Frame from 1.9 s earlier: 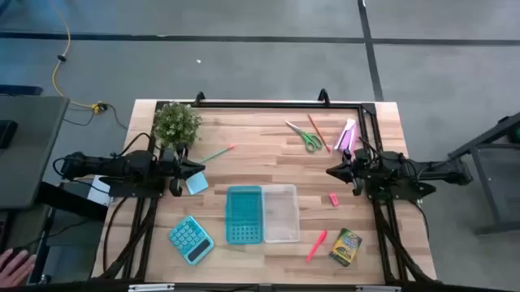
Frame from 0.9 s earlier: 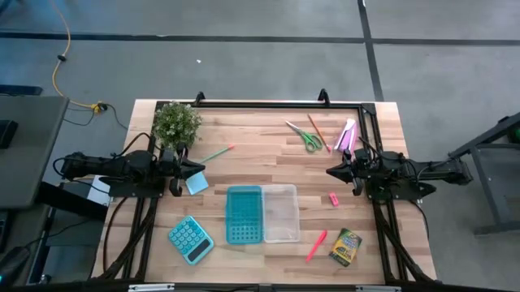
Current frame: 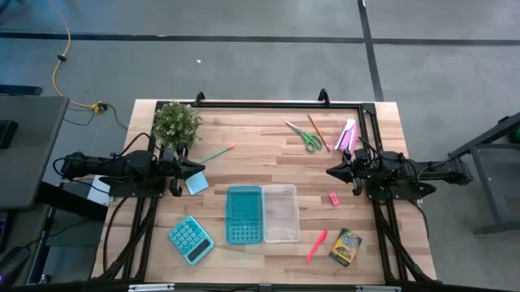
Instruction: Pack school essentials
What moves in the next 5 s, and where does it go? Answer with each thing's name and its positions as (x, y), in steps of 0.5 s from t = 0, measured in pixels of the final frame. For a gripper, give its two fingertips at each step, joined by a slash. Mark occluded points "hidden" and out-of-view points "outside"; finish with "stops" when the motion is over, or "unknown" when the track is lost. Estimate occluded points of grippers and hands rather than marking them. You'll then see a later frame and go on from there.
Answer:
robot's left gripper: (205, 169)/(205, 169) (205, 168)/(205, 169) (193, 151)/(193, 151) (212, 139)/(214, 142) (220, 141)/(224, 148) (221, 143)/(224, 151) (225, 139)/(227, 148) (216, 142)/(222, 148) (222, 142)/(227, 148) (222, 145)/(226, 152) (222, 149)/(226, 156)
robot's right gripper: (326, 172)/(326, 172) (326, 172)/(326, 172) (326, 172)/(326, 172) (326, 172)/(326, 172) (337, 141)/(337, 141) (339, 134)/(339, 134) (322, 136)/(322, 136) stops

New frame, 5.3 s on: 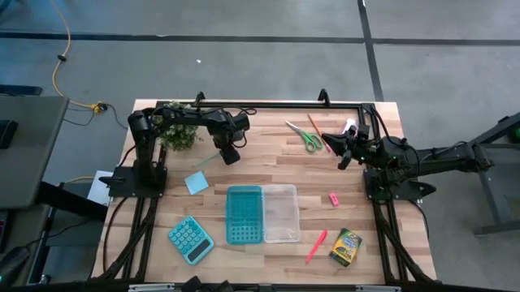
teal pencil with eraser cap: (214, 157) (217, 152) (235, 138) (240, 141) (239, 151) (239, 160) (244, 165) (262, 187) (284, 213) (281, 213) (279, 213)
robot's left gripper: (222, 150)/(224, 153) (224, 150)/(225, 150) (244, 130)/(244, 131) (263, 121)/(263, 122) (242, 144)/(242, 145) (237, 147)/(237, 148) (243, 152)/(243, 153) (282, 187)/(281, 188) (291, 201)/(292, 202) (288, 203)/(289, 204) (285, 200)/(285, 201)
robot's right gripper: (321, 135)/(321, 135) (321, 136)/(321, 136) (321, 136)/(321, 136) (320, 139)/(320, 139) (317, 145)/(317, 145) (310, 150)/(310, 150) (312, 144)/(312, 144) (318, 135)/(318, 135) (329, 132)/(329, 132) (325, 137)/(325, 137) (324, 137)/(324, 137)

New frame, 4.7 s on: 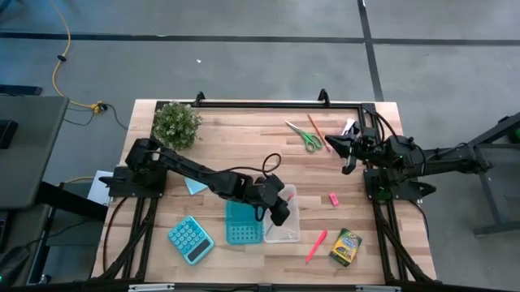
robot's left gripper: (286, 204)/(287, 205) (286, 200)/(286, 200) (287, 198)/(287, 199) (286, 201)/(287, 201) (283, 199)/(284, 200) (282, 201)/(283, 201) (282, 201)/(283, 202) (280, 195)/(284, 200) (285, 149)/(288, 155) (228, 131)/(230, 138) (214, 138)/(213, 145)

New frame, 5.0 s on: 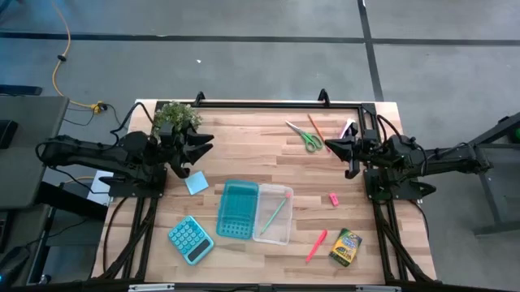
orange pencil with eraser cap: (319, 133) (319, 133) (319, 133) (319, 133) (319, 133) (319, 133) (319, 133) (321, 133) (322, 126) (309, 142) (297, 158)
robot's left gripper: (214, 138)/(213, 145) (215, 140)/(215, 148) (218, 151)/(218, 152) (218, 152)/(218, 152) (219, 152)/(219, 152) (219, 150)/(219, 150) (219, 149)/(219, 149) (219, 148)/(219, 148) (219, 148)/(219, 148) (219, 148)/(219, 148) (231, 164)/(231, 164)
robot's right gripper: (324, 142)/(324, 142) (324, 152)/(324, 152) (325, 149)/(325, 149) (319, 119)/(321, 118) (316, 124)/(324, 122) (314, 127)/(320, 126) (316, 133)/(320, 132) (319, 133)/(320, 132) (321, 116)/(321, 116) (305, 141)/(305, 141) (295, 159)/(295, 159)

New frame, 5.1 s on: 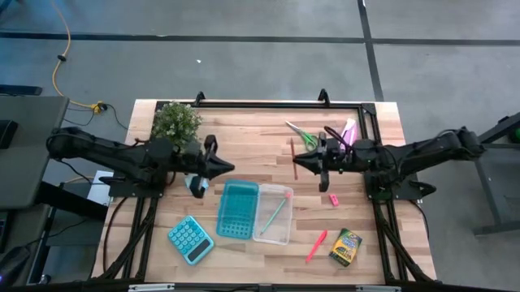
orange pencil with eraser cap: (294, 159) (291, 162) (288, 171) (279, 199) (276, 212) stops
robot's left gripper: (235, 167)/(235, 167) (241, 167)/(241, 167) (239, 159)/(239, 159) (238, 154)/(238, 154) stops
robot's right gripper: (293, 160)/(293, 160) (290, 162)/(290, 161) (285, 169)/(285, 169) (275, 199)/(275, 199) (275, 210)/(275, 210) (275, 211)/(275, 211) (274, 209)/(276, 209) (274, 211)/(278, 210) (287, 196)/(290, 190) (309, 149)/(311, 140) (311, 144)/(311, 144)

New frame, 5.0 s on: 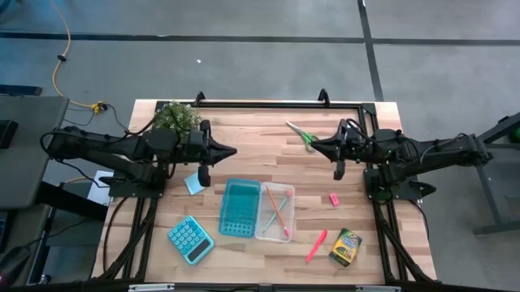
green-handled scissors: (306, 137) (306, 137) (306, 137) (306, 137) (306, 137) (306, 137) hidden hidden hidden (290, 132) (290, 149)
robot's right gripper: (311, 144)/(311, 144) (311, 145)/(311, 145) (310, 140)/(310, 140) (306, 141)/(313, 136) (307, 150)/(315, 144) (303, 151)/(309, 148) (304, 153)/(309, 151) (309, 152)/(309, 152) (304, 145)/(305, 145) (289, 152)/(289, 152) (290, 168)/(290, 168)

